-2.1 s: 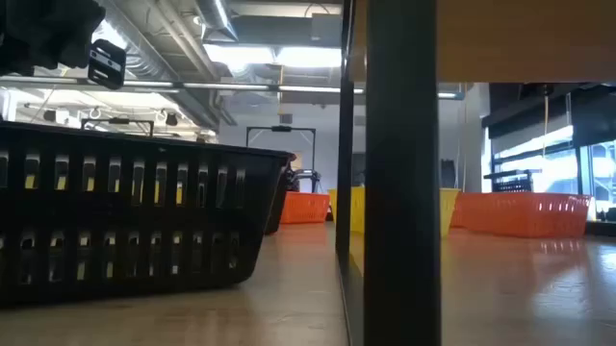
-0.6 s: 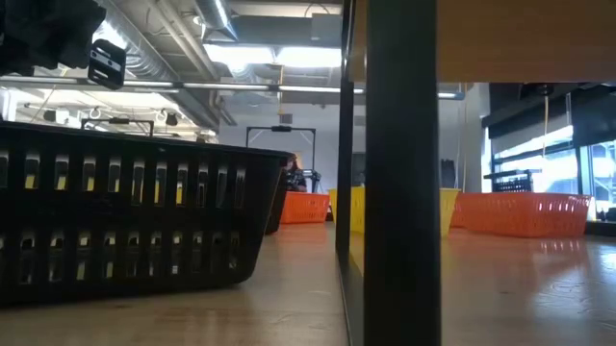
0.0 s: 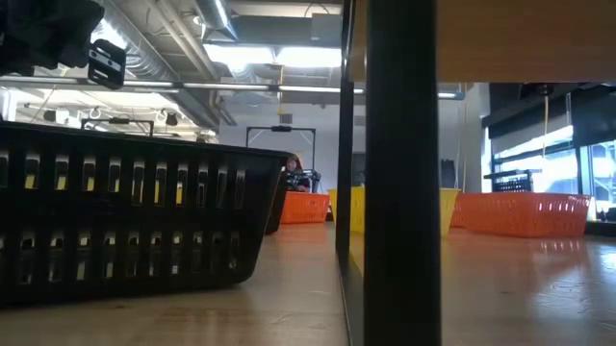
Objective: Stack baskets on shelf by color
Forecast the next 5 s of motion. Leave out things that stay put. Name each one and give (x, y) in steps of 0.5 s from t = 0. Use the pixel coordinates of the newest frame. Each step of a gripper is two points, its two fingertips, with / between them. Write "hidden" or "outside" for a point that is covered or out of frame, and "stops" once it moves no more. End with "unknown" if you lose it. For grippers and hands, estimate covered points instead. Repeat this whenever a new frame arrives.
robot's left gripper: (97, 7)/(96, 7) (118, 0)/outside outside (157, 42)/(157, 41) (159, 35)/(159, 33) (154, 65)/(158, 53) (142, 117)/(150, 109) (130, 162)/(138, 159) (116, 174)/(124, 174) (111, 177)/(118, 178) (92, 215)/(98, 218)
robot's right gripper: (523, 43)/(523, 43) (523, 42)/(523, 42) (524, 42)/(524, 42) (509, 22)/(509, 22) stops

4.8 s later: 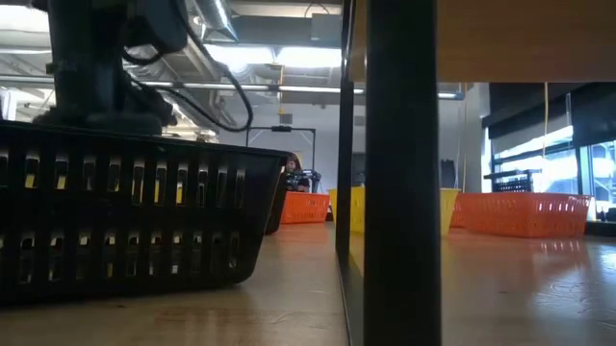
yellow plastic basket: (79, 216) (79, 216) (79, 216) (132, 129) (200, 38) hidden hidden hidden hidden hidden hidden
robot's left gripper: (96, 203)/(104, 206) (80, 224)/(83, 226) (80, 222)/(80, 222) (111, 163)/(111, 163) (194, 55)/(194, 55) outside outside outside outside outside outside
robot's right gripper: (509, 21)/(509, 21) (509, 21)/(509, 21) (507, 22)/(507, 22) (490, 41)/(490, 41) (479, 33)/(479, 33) (476, 7)/(476, 7) (486, 6)/(486, 6) (486, 7)/(486, 7) (488, 11)/(488, 11) (490, 16)/(490, 16) (491, 16)/(491, 16)

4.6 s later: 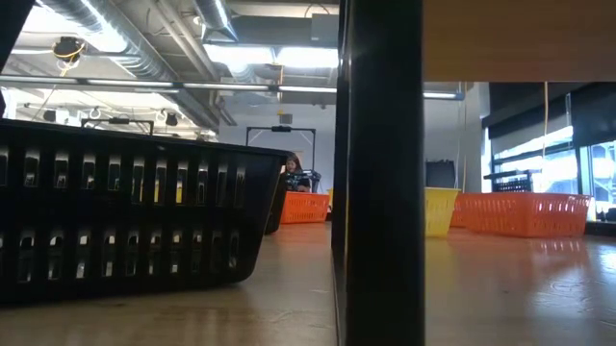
robot's left gripper: outside outside outside outside outside outside outside outside outside outside (317, 5)/(319, 3)
robot's right gripper: (491, 16)/(490, 16) (491, 17)/(491, 17) (492, 18)/(492, 18) (492, 18)/(492, 18) (496, 26)/(496, 26) (497, 25)/(497, 25) (527, 8)/(527, 8) (532, 14)/(532, 14) (518, 41)/(518, 41) (541, 79)/(541, 79) (527, 98)/(532, 103)

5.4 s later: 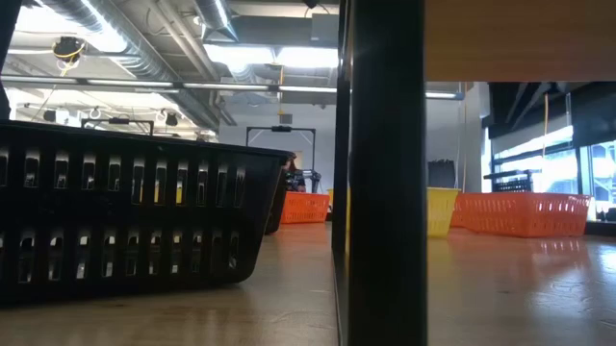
orange plastic basket: (526, 214) (526, 214) (526, 214) (513, 214) (515, 193) (527, 128) (510, 69) hidden hidden hidden hidden
robot's left gripper: (317, 4)/(319, 2) outside outside outside outside outside outside outside stops
robot's right gripper: (500, 134)/(507, 137) (483, 176)/(488, 178) (481, 197)/(486, 198) (478, 224)/(481, 223) (495, 203)/(495, 203) (515, 127)/(515, 127) (538, 12)/(538, 12) outside outside outside outside

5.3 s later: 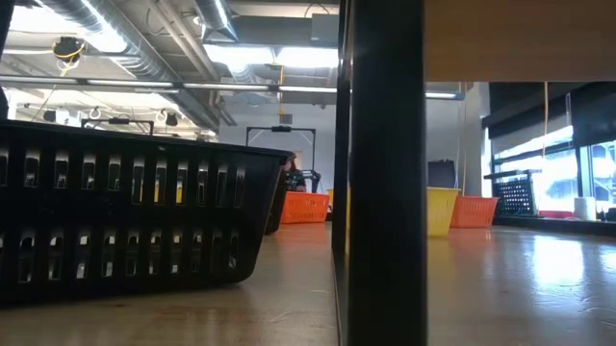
black plastic basket: (234, 201) (234, 201) (234, 201) (234, 201) (234, 201) (234, 201) (234, 201) (234, 201) (242, 203) (267, 160) hidden
robot's left gripper: outside outside outside (257, 11)/(255, 6) (236, 106)/(233, 104) (236, 161)/(233, 160) (229, 183)/(226, 183) (229, 199)/(227, 199) (235, 223)/(233, 224) (256, 171)/(256, 171) (300, 99)/(300, 99)

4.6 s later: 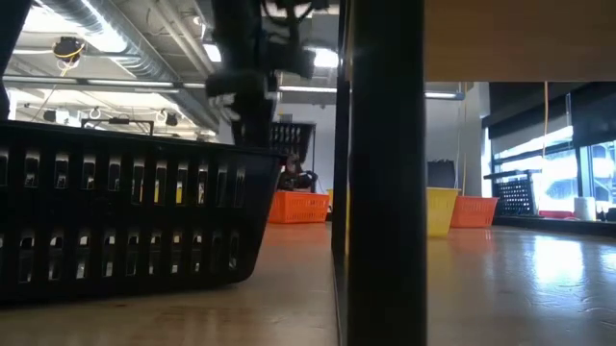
robot's left gripper: (265, 153)/(265, 153) (307, 93)/(307, 93) (337, 72)/(337, 72) (346, 59)/(346, 59) (346, 58)/(346, 58) (348, 56)/(348, 56) (356, 56)/(354, 59) (369, 42)/(366, 48) (375, 23)/(375, 27) (378, 10)/(379, 12) outside
robot's right gripper: outside outside outside outside (406, 7)/(408, 9) (397, 29)/(397, 29) (390, 26)/(390, 26) (391, 27)/(391, 27) (392, 28)/(393, 28) (394, 29)/(394, 29) outside

